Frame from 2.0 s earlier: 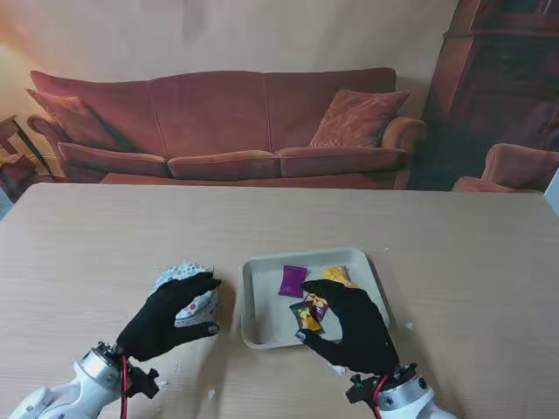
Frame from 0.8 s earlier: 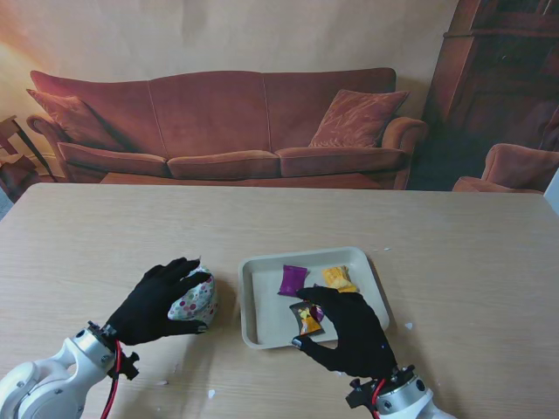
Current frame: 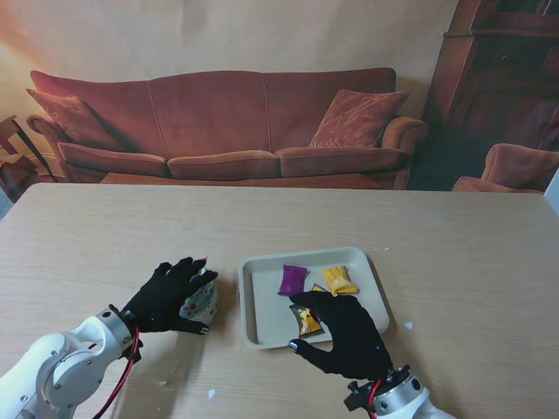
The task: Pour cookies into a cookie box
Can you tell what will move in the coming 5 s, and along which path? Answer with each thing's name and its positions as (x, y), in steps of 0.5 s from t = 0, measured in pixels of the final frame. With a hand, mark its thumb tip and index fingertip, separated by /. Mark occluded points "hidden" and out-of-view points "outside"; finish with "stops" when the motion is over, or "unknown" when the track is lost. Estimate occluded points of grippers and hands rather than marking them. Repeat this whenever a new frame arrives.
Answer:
left robot hand: (206, 330)/(216, 274) (208, 327)/(218, 274) (207, 324)/(217, 272) (207, 322)/(217, 273) stops

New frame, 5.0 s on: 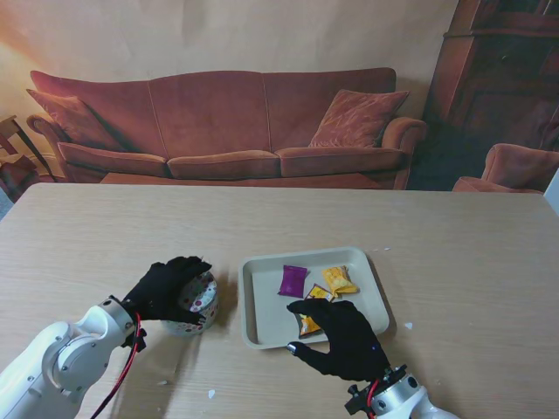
polka-dot round lid: (184, 286) (177, 278) (157, 265) (126, 265) (109, 276) (114, 283) (115, 289) stops
left robot hand: (204, 320)/(210, 266) (195, 309)/(199, 253) (175, 295)/(175, 238) (148, 291)/(142, 243) (133, 299)/(121, 262) (139, 300)/(125, 271) (139, 297)/(127, 277) (137, 285)/(127, 263) (147, 281)/(140, 252) (172, 292)/(170, 253) (189, 304)/(190, 261)
right robot hand: (290, 347)/(288, 307) (289, 347)/(288, 308) (289, 347)/(288, 308) (289, 348)/(289, 310) (290, 349)/(288, 311) (290, 350)/(289, 312) (290, 350)/(289, 313) (291, 349)/(290, 313) (310, 339)/(312, 305) (349, 317)/(360, 287) (366, 301)/(381, 275)

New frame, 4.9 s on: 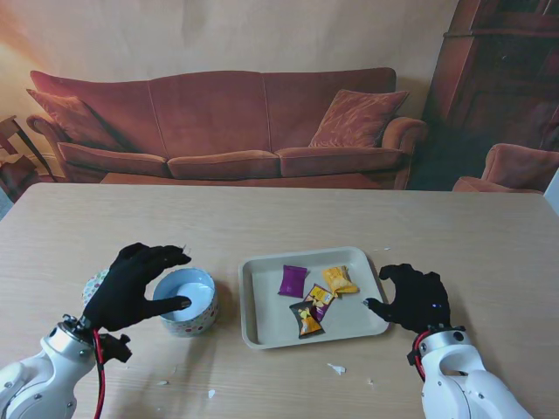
grey rectangular tray: (313, 298) (313, 298) (313, 298) (313, 298) (307, 300) (304, 300) (315, 319) (318, 327) (316, 331) (315, 320) (314, 295)
purple cookie packet: (293, 281) (293, 281) (293, 281) (293, 281) (287, 282) (285, 284) (292, 306) (295, 316) (293, 320) (290, 309) (285, 286)
yellow cookie packet: (339, 280) (339, 280) (339, 280) (339, 280) (334, 281) (331, 282) (335, 286) (335, 288) (333, 293) (329, 289) (323, 277)
purple and yellow cookie packet: (318, 302) (318, 302) (318, 302) (318, 302) (312, 304) (309, 305) (324, 316) (331, 321) (329, 326) (321, 321) (310, 306)
black and orange cookie packet: (307, 319) (307, 319) (307, 319) (307, 319) (301, 321) (299, 322) (324, 342) (335, 351) (331, 354) (315, 347) (290, 329)
left robot hand: (189, 303)/(189, 259) (193, 312)/(194, 268) (194, 311)/(195, 270) (193, 310)/(195, 270) (192, 311)/(194, 272) (190, 307)/(191, 272) (187, 303)/(188, 273) stops
right robot hand: (366, 302)/(381, 276) (368, 299)/(382, 273) (363, 292)/(376, 268) (364, 293)/(374, 268) (359, 298)/(367, 269) (355, 299)/(363, 269) (361, 293)/(365, 265) (363, 287)/(367, 262) (363, 290)/(369, 269) (367, 290)/(374, 269) (371, 281)/(383, 260)

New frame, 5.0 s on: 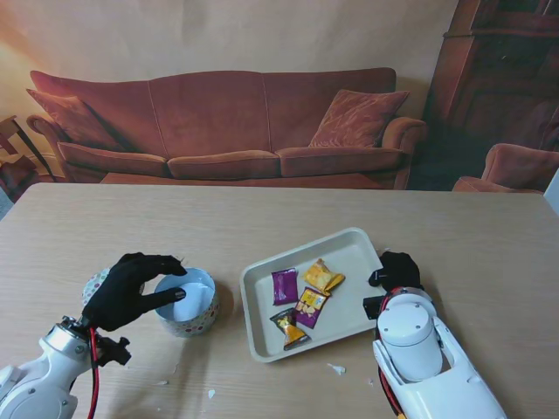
grey rectangular tray: (314, 295) (310, 283) (306, 271) (284, 240) (260, 227) (244, 220) (235, 216) (229, 213) (224, 214) (221, 212) (219, 215)
purple cookie packet: (285, 286) (262, 282) (256, 266) (233, 235) (211, 229) (199, 225) (192, 224) (188, 223) (184, 225) (182, 225) (180, 233)
yellow cookie packet: (323, 277) (284, 274) (279, 261) (256, 233) (233, 226) (221, 224) (210, 256) (206, 262) (202, 264) stops
purple and yellow cookie packet: (310, 306) (280, 308) (274, 295) (250, 267) (228, 260) (218, 256) (213, 250) (210, 247) (206, 248) (205, 248) (207, 252)
black and orange cookie packet: (290, 329) (260, 323) (253, 309) (228, 280) (207, 272) (198, 268) (190, 267) (187, 265) (183, 267) (180, 267) (179, 270)
left robot hand: (183, 294)/(184, 272) (183, 292)/(183, 271) (178, 289)/(179, 267) (174, 287)/(175, 264) (172, 285)/(173, 262) (171, 284)/(172, 260) stops
right robot hand: (371, 281)/(383, 260) (368, 276)/(381, 255) (365, 268)/(380, 247) (341, 240)/(356, 219) (315, 225)/(329, 203) (298, 218)/(311, 194) (291, 214)/(302, 189) (285, 211)/(295, 185) (281, 213)/(289, 186) (278, 211)/(286, 184) (276, 212)/(283, 187)

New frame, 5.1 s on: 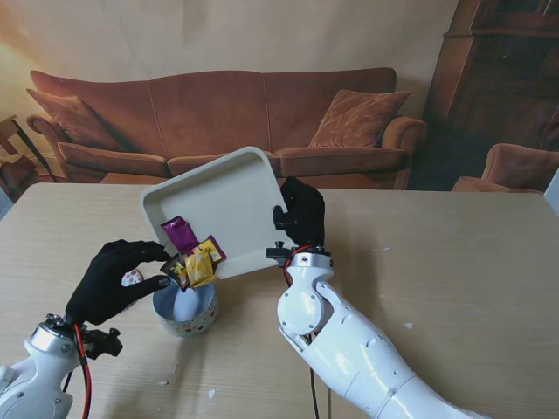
grey rectangular tray: (219, 216) (219, 211) (217, 207) (217, 207) (239, 199) (303, 239) (317, 266) (320, 293) (321, 306) (321, 313) (321, 315)
purple cookie packet: (180, 235) (182, 231) (186, 242) (189, 295) stops
yellow cookie packet: (199, 267) (199, 267) (195, 289) (193, 305) stops
purple and yellow cookie packet: (207, 253) (207, 251) (200, 262) (189, 303) stops
black and orange cookie packet: (178, 271) (178, 269) (169, 282) (169, 297) stops
left robot hand: (168, 282)/(169, 258) (168, 281)/(168, 257) (168, 279)/(168, 255) (167, 278)/(167, 254) (162, 275)/(162, 251) (160, 275)/(160, 252) (155, 280)/(156, 258) (152, 282)/(152, 260) (151, 284)/(151, 262) (150, 284)/(149, 262) (145, 284)/(144, 260)
right robot hand: (276, 212)/(283, 188) (276, 208)/(284, 184) (275, 204)/(282, 181) (275, 204)/(282, 181) (302, 200)/(314, 172) (361, 233)/(371, 207) (372, 260)/(382, 236) (374, 277)/(384, 255) (374, 283)/(386, 265) (369, 278)/(390, 265) (362, 269)/(386, 257)

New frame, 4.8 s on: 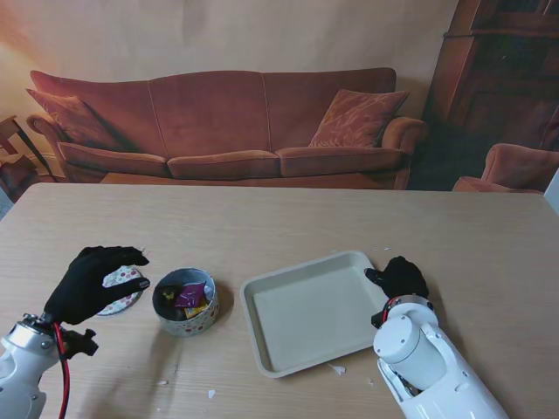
polka-dot round lid: (113, 290) (113, 290) (113, 290) (113, 290) (113, 290) (113, 290) (112, 290) (111, 290) (110, 293) (106, 298) (97, 306)
left robot hand: (148, 284)/(147, 262) (140, 284)/(138, 257) (130, 284)/(128, 248) (123, 277)/(117, 243) (129, 289)/(127, 253) (134, 298)/(133, 260) (136, 302)/(135, 262) (137, 304)/(135, 261) (135, 306)/(134, 261) (130, 307)/(128, 263) (117, 312)/(114, 273)
right robot hand: (367, 272)/(393, 261) (354, 263)/(375, 250) (341, 259)/(355, 242) (309, 277)/(321, 259) (298, 286)/(308, 269) (294, 292)/(302, 275) (290, 295)/(297, 279) (286, 299)/(291, 284) (283, 305)/(287, 289) stops

